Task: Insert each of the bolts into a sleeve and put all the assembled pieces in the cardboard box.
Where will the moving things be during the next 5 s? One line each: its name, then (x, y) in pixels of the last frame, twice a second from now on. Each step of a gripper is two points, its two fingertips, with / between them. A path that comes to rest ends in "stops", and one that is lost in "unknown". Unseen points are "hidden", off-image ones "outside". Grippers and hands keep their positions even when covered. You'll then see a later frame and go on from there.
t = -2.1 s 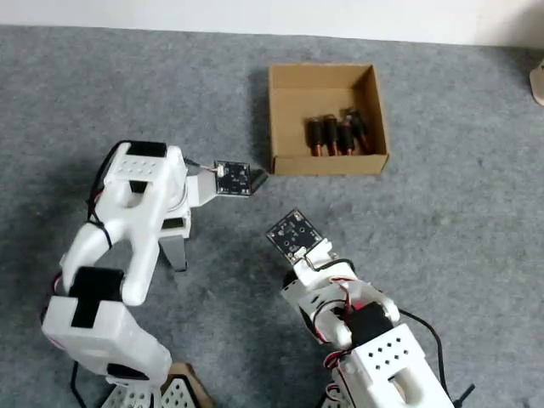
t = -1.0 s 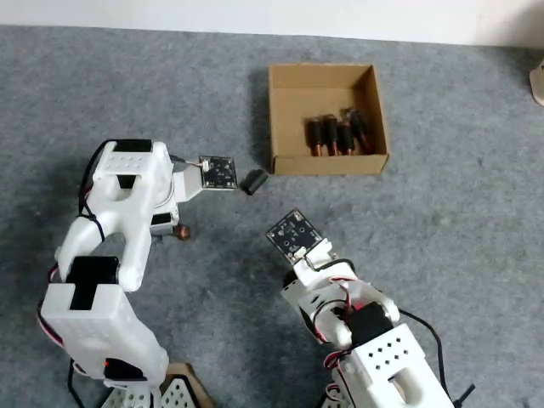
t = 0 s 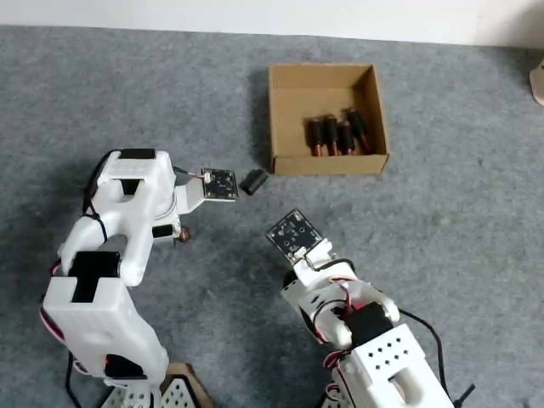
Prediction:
copper bolt: (169, 236) (166, 235) (137, 248) (125, 268) (124, 265) stops
left gripper: (167, 229)/(169, 244) (162, 229)/(171, 240) (132, 241)/(144, 246) (119, 260)/(131, 261) (118, 257)/(131, 258) stops
right gripper: (295, 274)/(287, 279) (295, 274)/(287, 279) (290, 256)/(282, 261) (262, 238)/(253, 242) (232, 237)/(221, 242) (235, 218)/(220, 219) (238, 199)/(219, 195) (244, 183)/(220, 175) (254, 176)/(227, 167) (259, 177)/(234, 167) (267, 180)/(242, 170)

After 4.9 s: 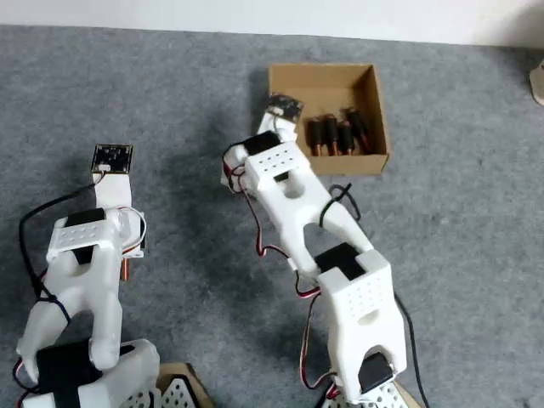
black sleeve: hidden hidden (253, 181) hidden hidden hidden hidden (245, 170) (243, 172) hidden hidden
right gripper: (266, 179)/(241, 170) (269, 181)/(244, 171) (280, 185)/(255, 174) (271, 188)/(244, 176) (263, 190)/(236, 179) (264, 190)/(238, 180) (269, 193)/(244, 183) (262, 201)/(236, 195) (264, 195)/(237, 195) (266, 194)/(240, 201) (265, 191)/(240, 201)

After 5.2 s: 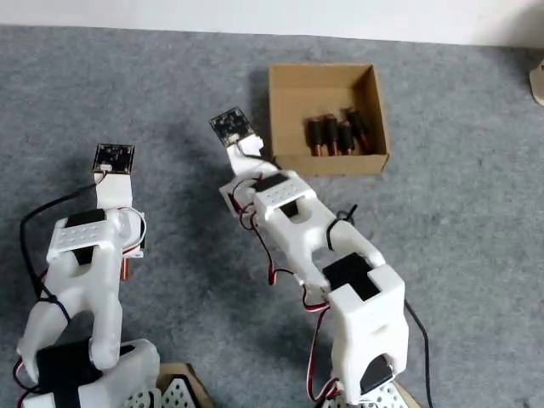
copper bolt: (124, 261) (124, 261) (124, 261) (124, 261) (124, 259) (119, 260) (114, 262) stops
black sleeve: hidden hidden hidden hidden (298, 244) (295, 245) (291, 247) (287, 249) (289, 249) (296, 242) (299, 240)
left gripper: (118, 254)/(131, 255) (118, 254)/(131, 255) (118, 254)/(131, 255) (118, 254)/(131, 255) (118, 253)/(131, 254) (113, 254)/(126, 254) (107, 256)/(119, 255) stops
right gripper: (264, 190)/(240, 201) (270, 196)/(246, 206) (276, 201)/(252, 211) (285, 210)/(261, 220) (302, 238)/(279, 248) (305, 244)/(283, 254) (305, 246)/(283, 255) (304, 247)/(282, 257) (306, 247)/(285, 257) (308, 241)/(288, 250) (308, 236)/(291, 242)

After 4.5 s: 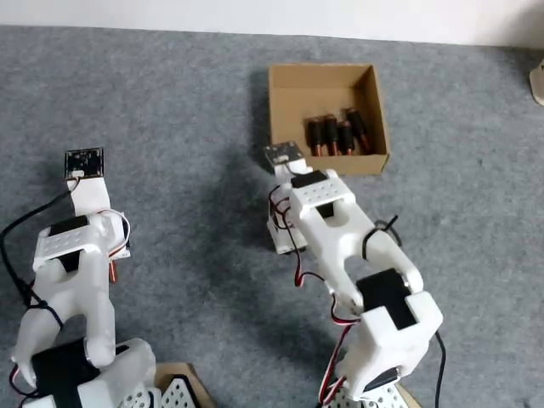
copper bolt: (110, 263) (110, 263) (110, 263) (111, 262) (113, 262) (119, 263) (152, 258) (185, 252) (192, 235) (197, 210) (210, 195)
black sleeve: (296, 242) (299, 240) (299, 240) (299, 240) (299, 236) (297, 224) (301, 241) (306, 258) (301, 252) (296, 245) (284, 233)
left gripper: (104, 257)/(116, 255) (104, 257)/(116, 255) (104, 257)/(116, 255) (104, 256)/(117, 255) (106, 256)/(119, 254) (112, 256)/(125, 256) (146, 251)/(159, 252) (180, 245)/(193, 247) (186, 231)/(200, 230) (194, 211)/(209, 207) (209, 199)/(224, 194)
right gripper: (308, 241)/(288, 250) (308, 236)/(291, 242) (307, 237)/(289, 243) (304, 228)/(287, 234) (304, 231)/(288, 237) (304, 221)/(289, 224) (309, 237)/(293, 240) (313, 252)/(297, 257) (308, 250)/(291, 254) (303, 243)/(287, 248) (292, 231)/(275, 238)

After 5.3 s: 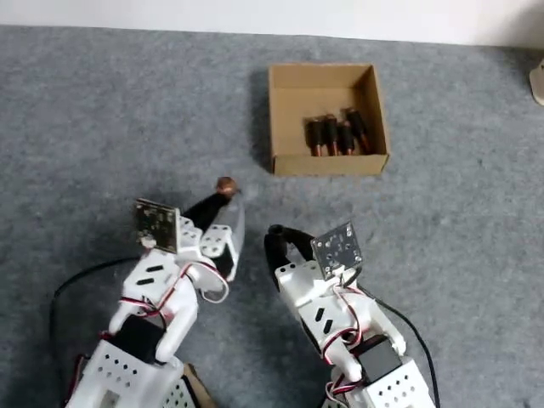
copper bolt: (227, 190) (238, 177) (246, 179) (250, 166) (252, 163) (253, 172) (254, 182) (251, 182) (251, 185) (260, 198) (266, 208)
black sleeve: (276, 232) (269, 235) (268, 230) (266, 229) (265, 230) (266, 230) (266, 230) (265, 230) (266, 231) (269, 231) (271, 229)
left gripper: (226, 195)/(241, 191) (235, 180)/(252, 178) (243, 182)/(259, 180) (247, 170)/(263, 167) (248, 167)/(264, 164) (250, 176)/(266, 173) (252, 184)/(268, 181) (249, 186)/(265, 183) (249, 190)/(266, 187) (257, 203)/(274, 201) (263, 211)/(279, 211)
right gripper: (284, 230)/(268, 238) (277, 233)/(261, 241) (275, 227)/(260, 236) (273, 226)/(259, 235) (272, 226)/(258, 236) (273, 227)/(258, 236) (273, 227)/(258, 236) (272, 227)/(258, 236) (273, 227)/(258, 237) (276, 227)/(261, 237) (279, 226)/(264, 235)

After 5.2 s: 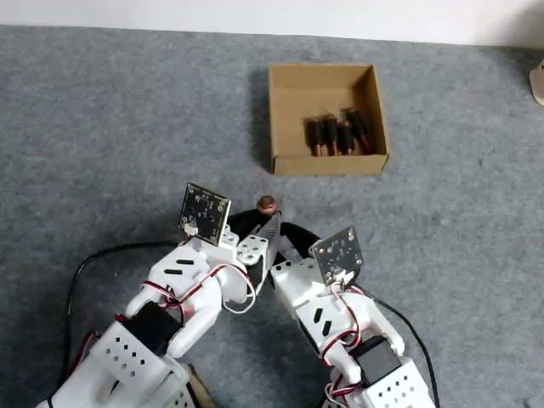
copper bolt: (267, 210) (275, 224) (287, 230) (295, 247) (304, 250) (307, 229) (303, 200) (300, 180) (301, 146) (301, 129) (305, 133)
black sleeve: (271, 228) (275, 231) (287, 236) (294, 252) (304, 255) (307, 233) (303, 202) (300, 184) hidden hidden hidden
left gripper: (264, 212)/(280, 212) (266, 212)/(317, 231) (232, 196)/(282, 197) (223, 202)/(247, 199) (214, 222)/(224, 220) (208, 231)/(219, 229) (207, 230)/(217, 229) (209, 227)/(220, 225) stops
right gripper: (280, 225)/(264, 235) (284, 224)/(268, 234) (295, 231)/(279, 237) (302, 248)/(286, 253) (312, 250)/(295, 254) (315, 228)/(298, 232) (312, 197)/(295, 201) (309, 174)/(293, 178) (309, 141)/(293, 145) (309, 124)/(293, 127) (313, 128)/(298, 131)

